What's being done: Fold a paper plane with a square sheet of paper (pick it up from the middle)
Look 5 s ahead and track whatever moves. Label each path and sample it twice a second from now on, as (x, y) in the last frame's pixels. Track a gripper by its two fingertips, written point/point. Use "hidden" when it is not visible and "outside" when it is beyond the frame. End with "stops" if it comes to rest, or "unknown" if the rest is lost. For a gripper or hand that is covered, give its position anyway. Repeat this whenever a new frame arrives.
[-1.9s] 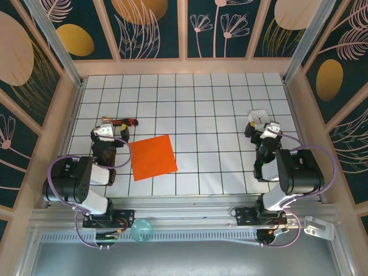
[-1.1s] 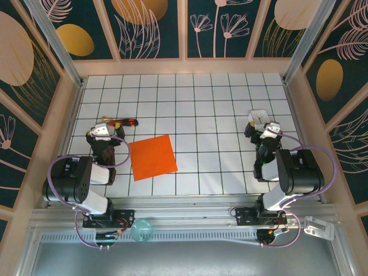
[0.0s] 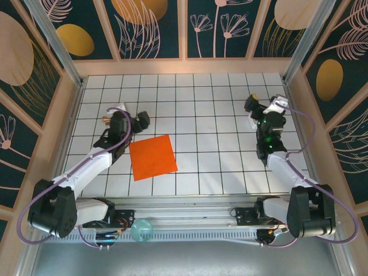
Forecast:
orange square sheet of paper: (153, 157) (153, 157) (159, 152) (164, 148) (164, 148) (165, 148) (165, 148) (165, 148) (181, 146) (193, 147) (189, 154)
robot's left gripper: (124, 121)/(142, 114) (135, 150)/(154, 146) (146, 144)/(163, 145) (171, 126)/(187, 132) (156, 137)/(175, 142) (155, 143)/(173, 148) (156, 144)/(174, 148) (158, 144)/(173, 148) (181, 142)/(186, 141) (188, 145)/(192, 142) (184, 152)/(188, 150)
robot's right gripper: (254, 96)/(273, 103) (215, 124)/(233, 128) (212, 124)/(229, 128) (218, 122)/(236, 126) (221, 125)/(239, 130) (221, 126)/(239, 130) (222, 127)/(240, 132) (222, 127)/(239, 132) (223, 128)/(241, 133) (212, 129)/(222, 131) (199, 144)/(206, 147)

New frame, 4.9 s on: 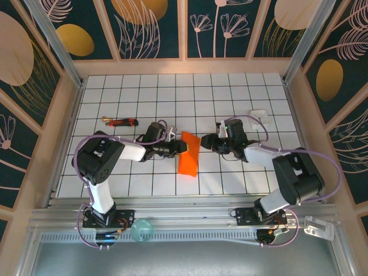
robot's left gripper: (185, 151)/(189, 149) (183, 154)/(186, 152) (182, 153)/(186, 151) (179, 153)/(186, 150) (177, 153)/(183, 151) (178, 153)/(182, 152) (178, 154)/(184, 153) (178, 154)/(185, 152) (177, 153)/(186, 152) (173, 153)/(183, 152) (174, 153)/(180, 152)
robot's right gripper: (200, 143)/(207, 145) (195, 146)/(201, 149) (190, 145)/(194, 147) (189, 143)/(191, 145) (187, 142)/(190, 144) (196, 135)/(200, 137) (195, 143)/(199, 145) (190, 148)/(193, 149) (189, 151)/(190, 152) stops

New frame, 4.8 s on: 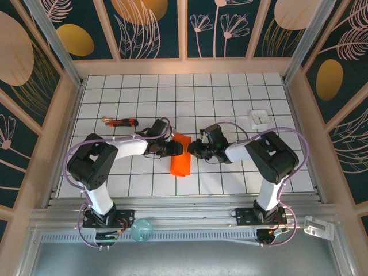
robot's left gripper: (174, 153)/(181, 152) (178, 156)/(181, 155) (181, 159)/(184, 158) (181, 159)/(184, 158) (181, 159)/(185, 158) (179, 158)/(187, 157) (176, 158)/(186, 157) (176, 158)/(182, 158) stops
robot's right gripper: (187, 150)/(189, 151) (191, 146)/(194, 148) (196, 146)/(200, 148) (192, 147)/(195, 148) (192, 145)/(196, 147) (193, 146)/(196, 147) (192, 146)/(195, 147) (191, 145)/(195, 147) (195, 143)/(199, 144) (201, 142)/(206, 144) (202, 142)/(207, 144)

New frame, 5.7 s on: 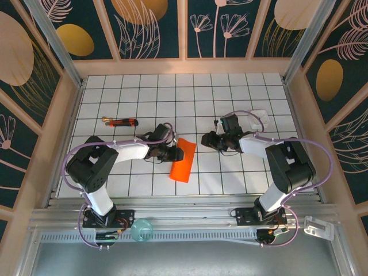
robot's left gripper: (176, 159)/(182, 158) (176, 159)/(182, 158) (176, 159)/(182, 158) (176, 159)/(182, 158) (176, 159)/(182, 158) (176, 159)/(182, 158) (176, 159)/(182, 158) (176, 159)/(182, 158) (176, 159)/(182, 158) (176, 158)/(183, 158) (166, 153)/(177, 152)
robot's right gripper: (202, 142)/(207, 144) (202, 143)/(207, 145) (202, 143)/(207, 145) (201, 144)/(206, 145) (200, 144)/(205, 146) (200, 144)/(205, 146) (200, 144)/(203, 146) (190, 154)/(190, 154) (188, 161)/(188, 161) stops

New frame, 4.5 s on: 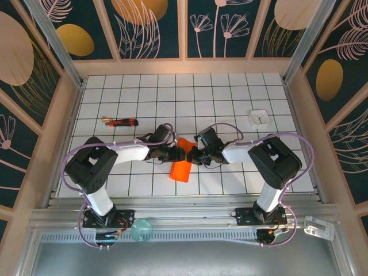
robot's left gripper: (176, 158)/(183, 158) (166, 152)/(177, 152) (180, 154)/(182, 153) (176, 157)/(179, 157) (177, 148)/(179, 148) (178, 140)/(181, 139) (176, 140)/(178, 140) (173, 144)/(176, 144) (169, 168)/(170, 168) (166, 174)/(168, 173) (171, 166)/(173, 165)

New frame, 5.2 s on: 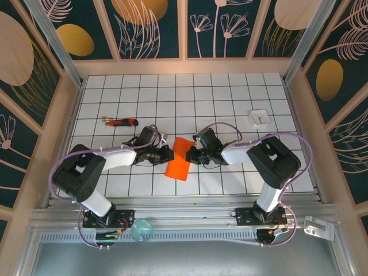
robot's left gripper: (173, 158)/(174, 158) (171, 155)/(173, 154) (175, 149)/(176, 148) (178, 140)/(180, 139) (171, 139)/(175, 138) (170, 164)/(171, 163) (170, 161)/(172, 160) (167, 169)/(168, 169) (167, 172)/(169, 171) (169, 163)/(171, 163) (170, 164)/(171, 164)

